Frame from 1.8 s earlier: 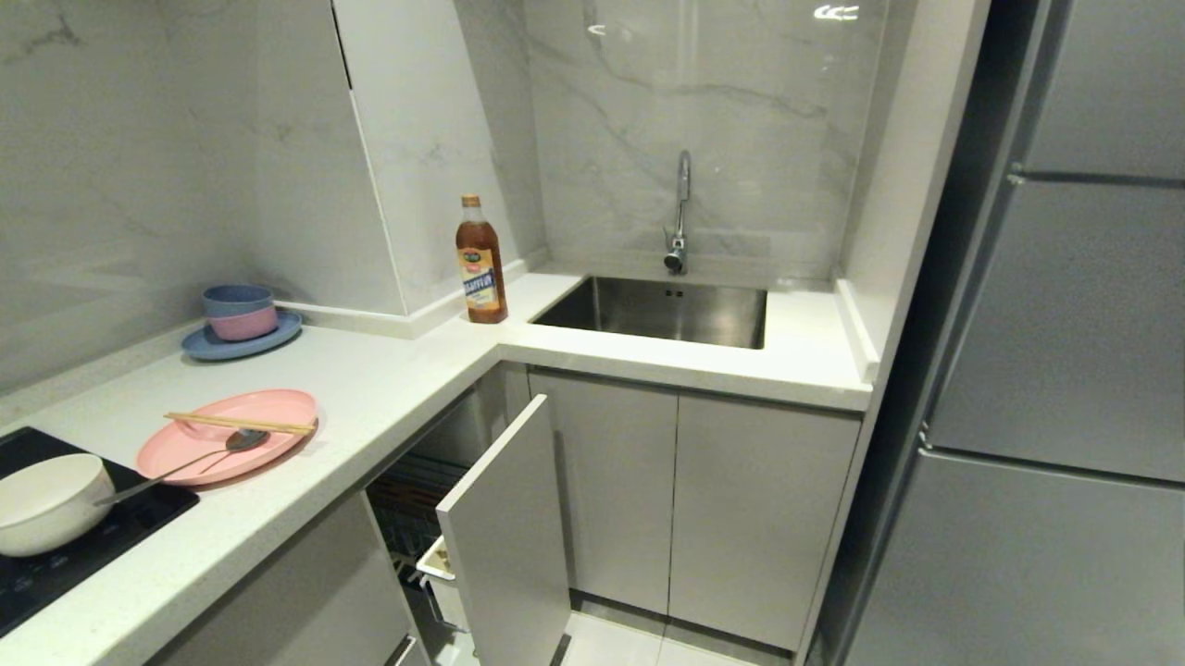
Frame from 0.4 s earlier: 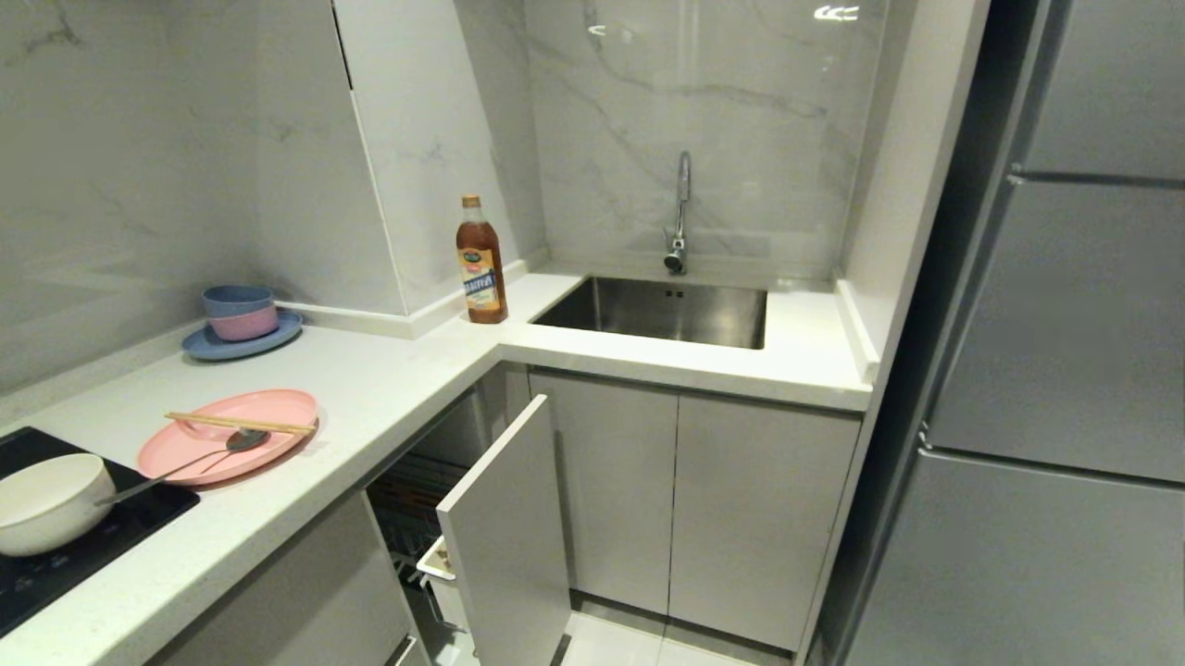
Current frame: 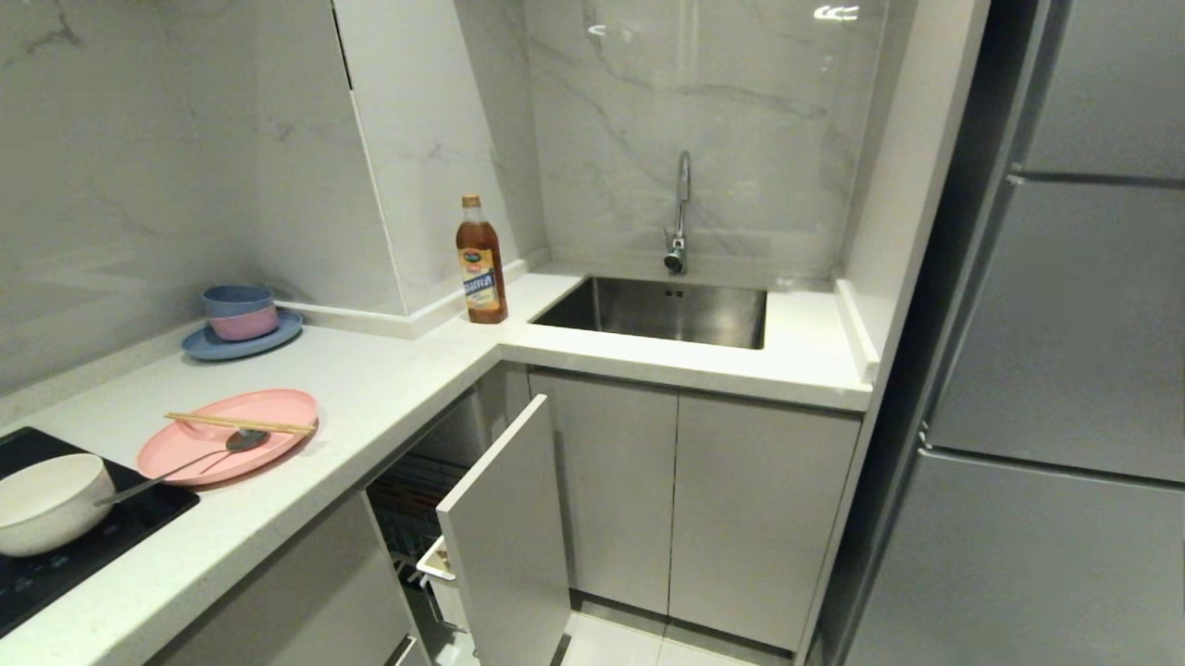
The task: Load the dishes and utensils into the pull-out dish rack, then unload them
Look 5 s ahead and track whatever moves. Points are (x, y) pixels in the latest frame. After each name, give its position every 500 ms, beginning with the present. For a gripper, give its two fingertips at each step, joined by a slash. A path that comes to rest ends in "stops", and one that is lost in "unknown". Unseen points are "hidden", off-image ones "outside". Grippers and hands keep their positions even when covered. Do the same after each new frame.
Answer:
pull-out dish rack drawer: (470, 551) (470, 551) (470, 551) (470, 551) (470, 551) (470, 551) (470, 551) (479, 555) (492, 560) (516, 566) (528, 569)
robot's left gripper: outside (296, 313)/(298, 313) (417, 426)/(418, 426) (446, 453)/(448, 453) (466, 462)/(467, 462) (446, 453)/(447, 453) (450, 462)/(451, 462) (471, 466)/(472, 466) (505, 471)/(506, 471) (552, 485)/(553, 485) (572, 484)/(573, 484)

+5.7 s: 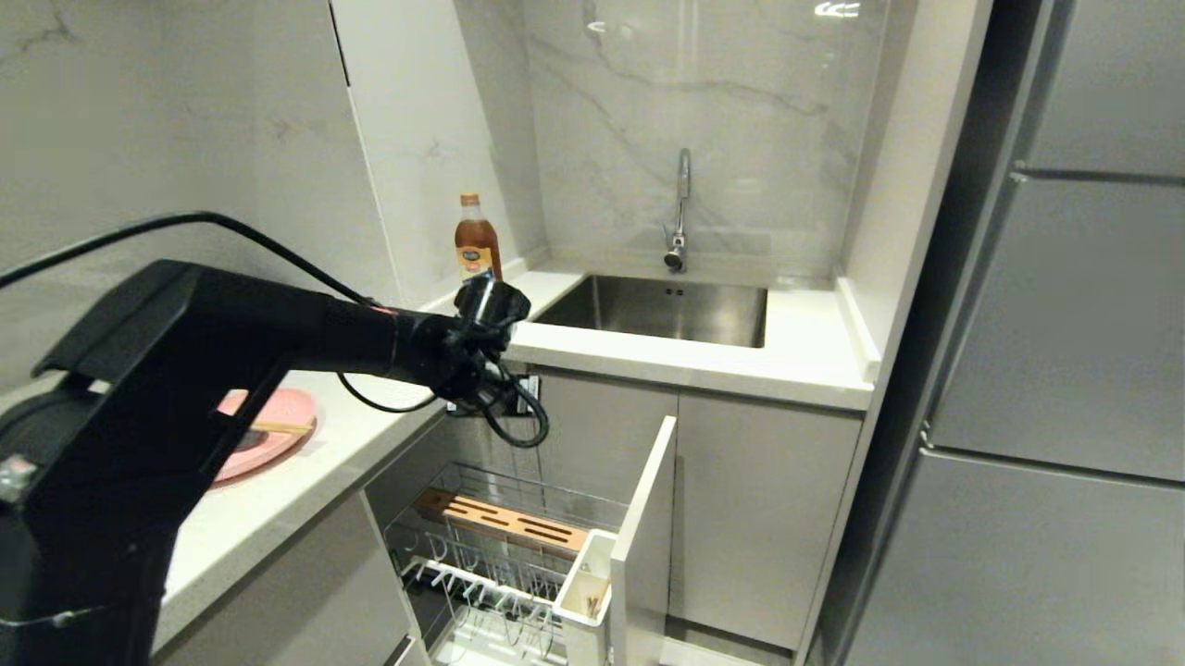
pull-out dish rack drawer: (546, 573) (546, 573) (546, 573) (546, 573) (546, 573) (546, 573) (546, 573) (546, 566) (540, 543) (534, 520) (527, 500)
white bowl: hidden (44, 503) (44, 503) (44, 503) (44, 503) (44, 503) (43, 503) (31, 503) (2, 499) hidden hidden
robot's left gripper: (506, 404)/(507, 404) (429, 319)/(431, 319) (222, 218)/(224, 218) outside outside outside stops

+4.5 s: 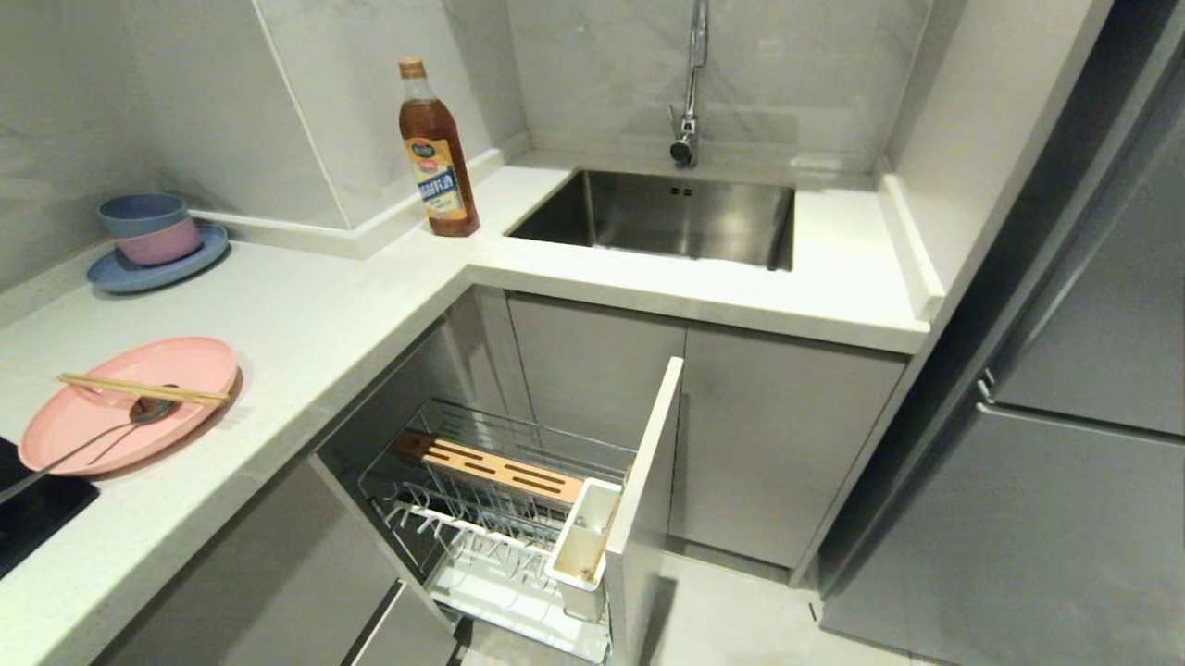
pull-out dish rack drawer: (533, 518) (526, 498) (521, 484) stops

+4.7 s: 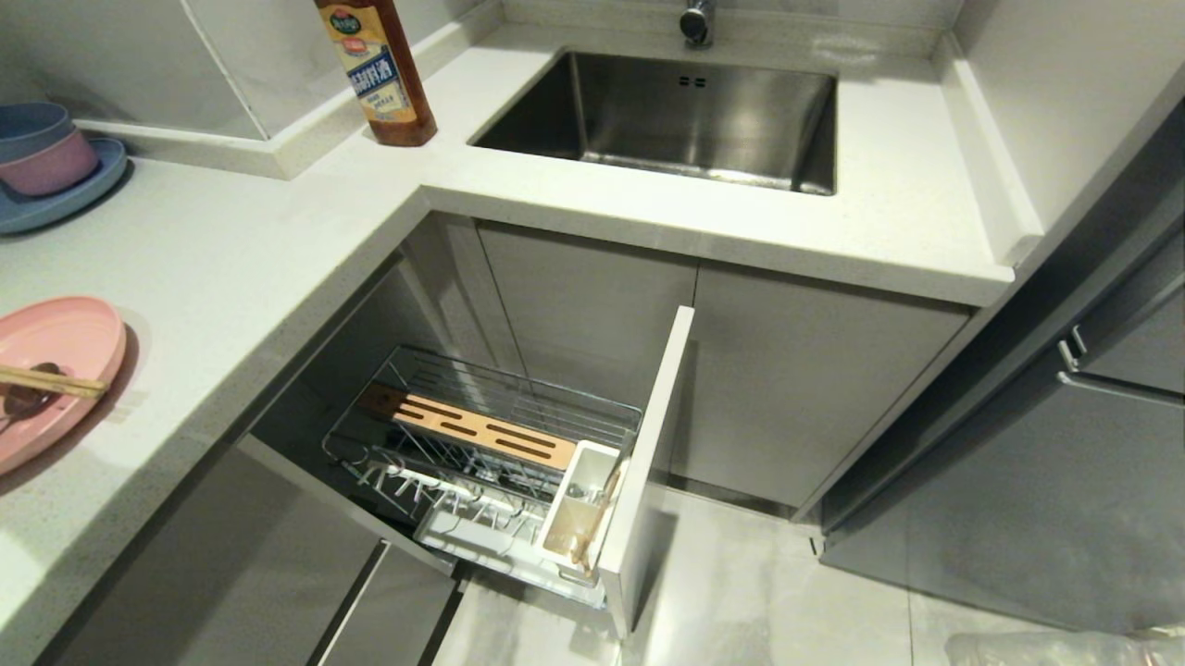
white bowl: hidden hidden hidden hidden hidden hidden (212, 335) (326, 319) (428, 337) (466, 351) (491, 362)
robot's left gripper: outside outside outside outside outside (50, 261)/(51, 260) (217, 274)/(218, 273) (335, 211)/(336, 209) (415, 270)/(416, 268) (448, 296)/(448, 295) (475, 317)/(475, 316)

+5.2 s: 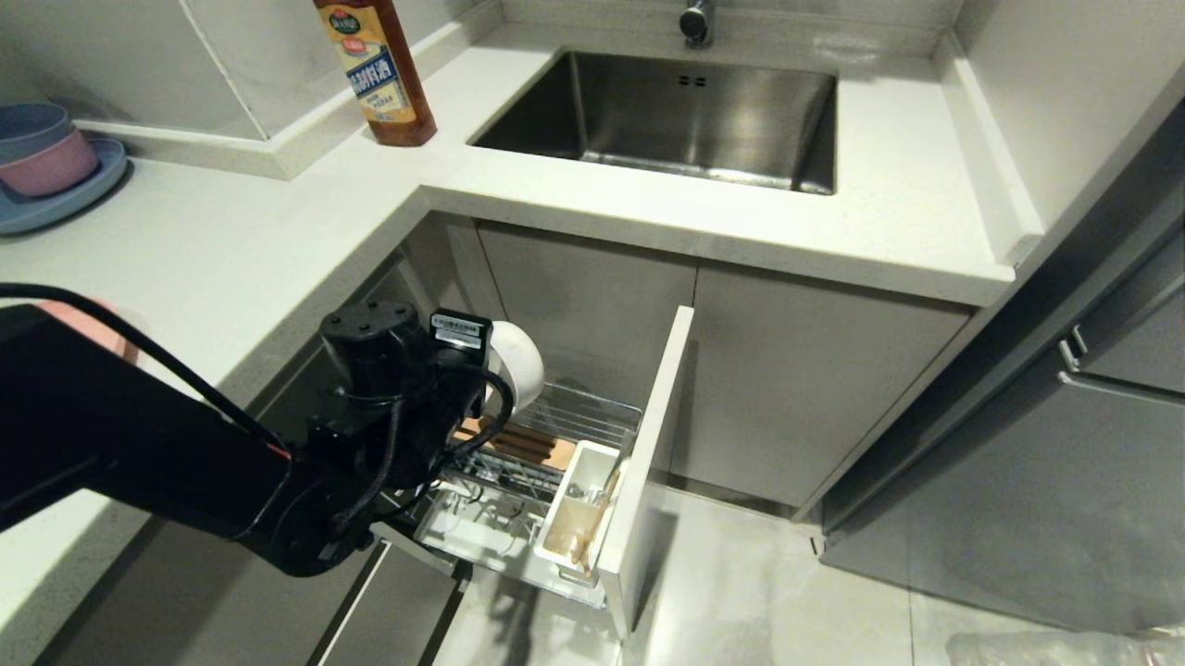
white bowl: (500, 366) (511, 379) (515, 381) (519, 381) (524, 383) (528, 385) (528, 386) (528, 387) stops
robot's left gripper: (481, 325)/(481, 324) (494, 341)/(494, 340) (497, 344)/(497, 343) (502, 346)/(502, 345) (505, 348)/(505, 347) (512, 349)/(512, 348) (512, 352)/(512, 351) (512, 354)/(512, 354) (512, 355)/(512, 354) (513, 355)/(513, 354) (514, 370)/(513, 340)

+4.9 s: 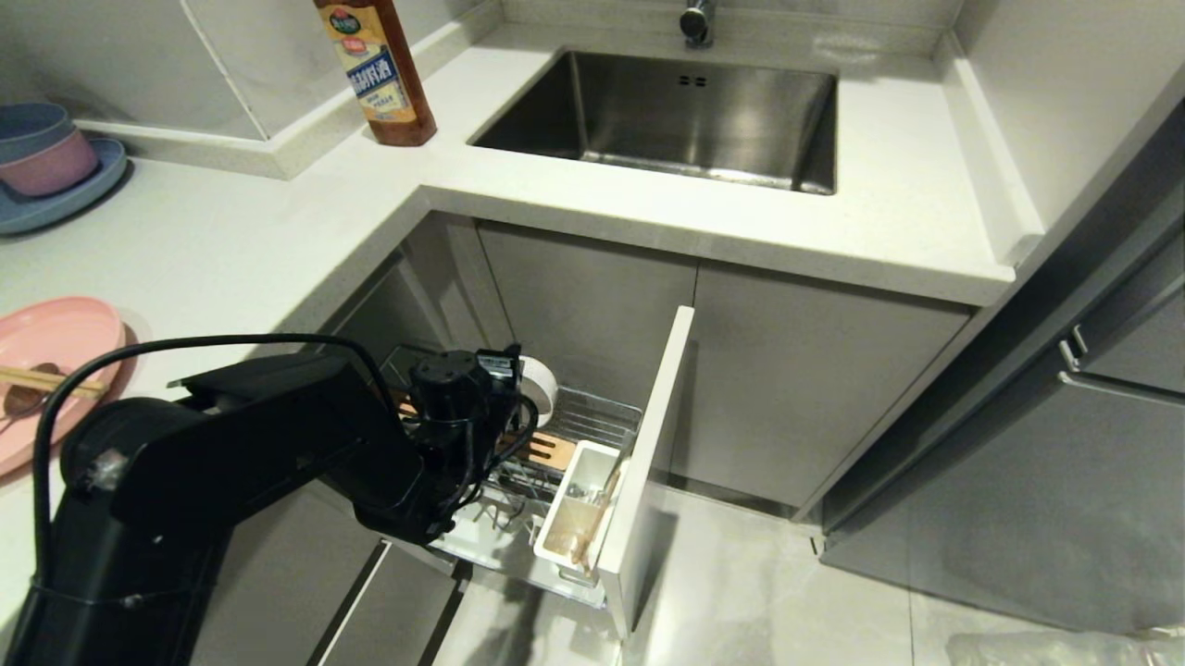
white bowl: (520, 392) (524, 396) (519, 397) (514, 397) (511, 398) (511, 398) (511, 398) (511, 398) (517, 396) (603, 403) (603, 403)
robot's left gripper: (514, 365)/(513, 345) (510, 375)/(509, 328) (483, 341)/(485, 301) (479, 334)/(479, 333) (482, 338)/(482, 337) (474, 388)/(486, 356) (465, 426)/(492, 371) (465, 427)/(494, 366) (476, 406)/(484, 390) (474, 398)/(474, 397) (482, 392)/(482, 391)

